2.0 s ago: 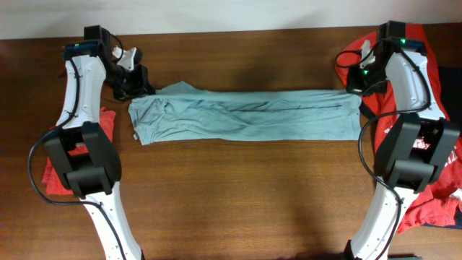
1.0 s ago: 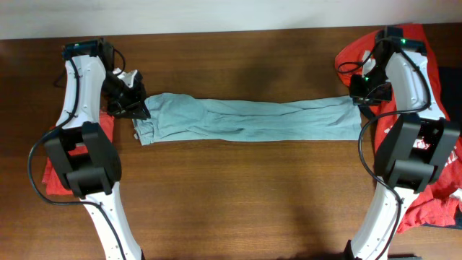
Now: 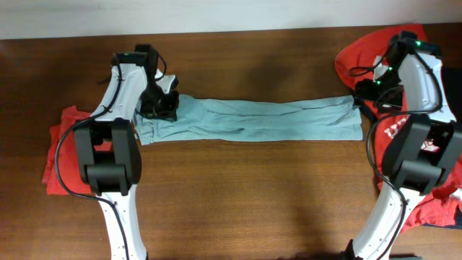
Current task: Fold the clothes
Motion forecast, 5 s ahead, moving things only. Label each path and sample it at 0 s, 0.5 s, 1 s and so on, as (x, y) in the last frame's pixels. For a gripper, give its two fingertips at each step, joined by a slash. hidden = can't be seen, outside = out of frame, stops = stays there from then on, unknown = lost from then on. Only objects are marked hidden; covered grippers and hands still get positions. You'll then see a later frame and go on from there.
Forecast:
light teal shirt: (243, 120) (243, 120) (243, 120) (240, 119) (224, 118) (212, 118) (210, 118) (209, 118) (209, 118) (209, 119) (204, 121)
robot's left gripper: (174, 119)/(177, 119) (171, 122)/(174, 122) (171, 123)/(173, 123) (164, 114)/(164, 114) (151, 115)/(151, 115) (151, 115)/(151, 115) (151, 115)/(151, 115) (134, 110)/(159, 108) (136, 118)/(161, 115) (136, 126)/(160, 124) (151, 126)/(151, 126)
robot's right gripper: (353, 107)/(377, 112) (344, 115)/(366, 120) (348, 121)/(350, 122) (354, 107)/(354, 107) (279, 104)/(279, 103) (232, 107)/(232, 106) (216, 116)/(228, 109) (271, 106)/(287, 100) (281, 105)/(297, 100) (286, 105)/(302, 100) (287, 105)/(302, 101)

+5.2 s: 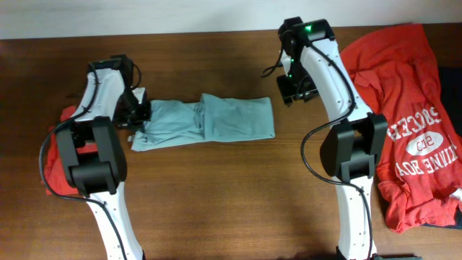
light teal shirt: (203, 122) (172, 121) (188, 123) (198, 123) (203, 123) (203, 121) (202, 121) (202, 121) (203, 121) (206, 128) (209, 132)
robot's left gripper: (142, 132)/(143, 132) (114, 116)/(115, 116) (155, 108)/(155, 108) (198, 106)/(199, 106) (213, 107)/(213, 107) (227, 112)/(238, 114) (170, 95)/(181, 96) (173, 101)/(179, 101) (176, 108)/(181, 109) (176, 125)/(176, 125) (177, 135)/(177, 135)
robot's right gripper: (290, 105)/(306, 101) (325, 100)/(342, 99) (325, 100)/(342, 99) (325, 101)/(342, 100) (324, 101)/(341, 100) (323, 101)/(341, 100) (256, 104)/(266, 102) (206, 104)/(206, 104) (218, 120)/(218, 120) (231, 124)/(232, 124) (260, 100)/(263, 99)

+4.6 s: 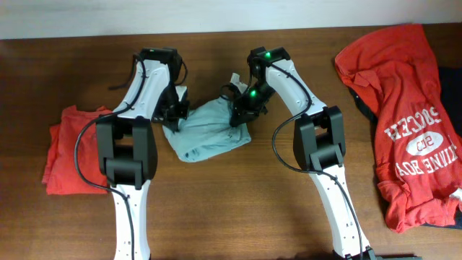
light teal shirt: (207, 131) (209, 133) (209, 133) (209, 133) (207, 136) (207, 141) (211, 143) (212, 143) (211, 145) (188, 135) (145, 112)
robot's left gripper: (177, 132)/(177, 132) (174, 125)/(180, 125) (166, 94)/(190, 98) (167, 92)/(191, 98) (177, 111)/(198, 116) (179, 141)/(196, 142) (187, 130)/(203, 131) (194, 123)/(212, 124) (216, 129)/(216, 129) (192, 114)/(193, 114) (145, 94)/(146, 94)
robot's right gripper: (233, 124)/(234, 124) (264, 89)/(267, 89) (248, 82)/(250, 82) (270, 120)/(278, 118) (230, 151)/(235, 149) (241, 143)/(248, 138) (268, 133)/(277, 130) (271, 140)/(281, 136) (272, 141)/(281, 138) (279, 138)/(287, 135) (313, 116)/(323, 114)

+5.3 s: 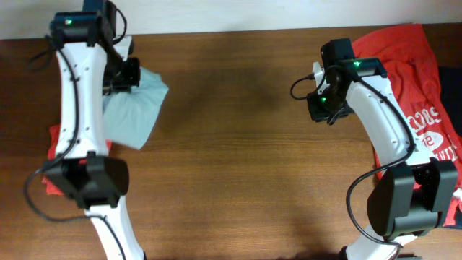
light teal shirt: (132, 108) (98, 145) (92, 148) (85, 148) (85, 148) (85, 148) (85, 148) (84, 147) (83, 148) (81, 149) (79, 148)
robot's left gripper: (129, 92)/(130, 92) (88, 130)/(89, 129) (78, 134)/(79, 133) (38, 143)/(74, 127) (81, 135)/(81, 135) (85, 129)/(85, 129) (95, 147)/(95, 147) (89, 146)/(103, 140) (88, 146)/(106, 136) (75, 108)/(109, 107) (121, 99)/(158, 106)
robot's right gripper: (315, 116)/(325, 114) (315, 116)/(325, 114) (315, 116)/(325, 114) (315, 116)/(325, 114) (315, 116)/(325, 114) (315, 116)/(325, 115) (315, 117)/(325, 115) (315, 117)/(325, 115) (315, 117)/(325, 115) (310, 117)/(329, 114) (314, 81)/(350, 78)

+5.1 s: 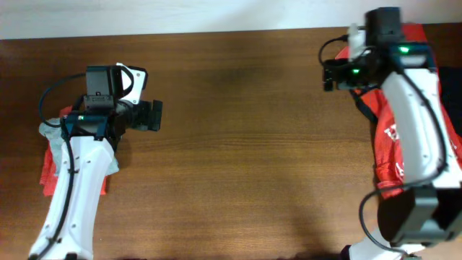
robot's left gripper: (120, 104)/(158, 110) (108, 116)/(150, 124) (115, 131)/(153, 136) (119, 133)/(156, 138) (119, 134)/(156, 138) (119, 134)/(156, 138) (119, 134)/(156, 138) (119, 134)/(156, 138) (117, 153)/(155, 158) (116, 160)/(157, 163) (116, 163)/(156, 166)
robot's right gripper: (323, 80)/(360, 79) (344, 113)/(384, 115) (340, 147)/(379, 150) (334, 151)/(370, 155) (342, 157)/(385, 155) (326, 157)/(366, 150) (322, 160)/(360, 153) stops

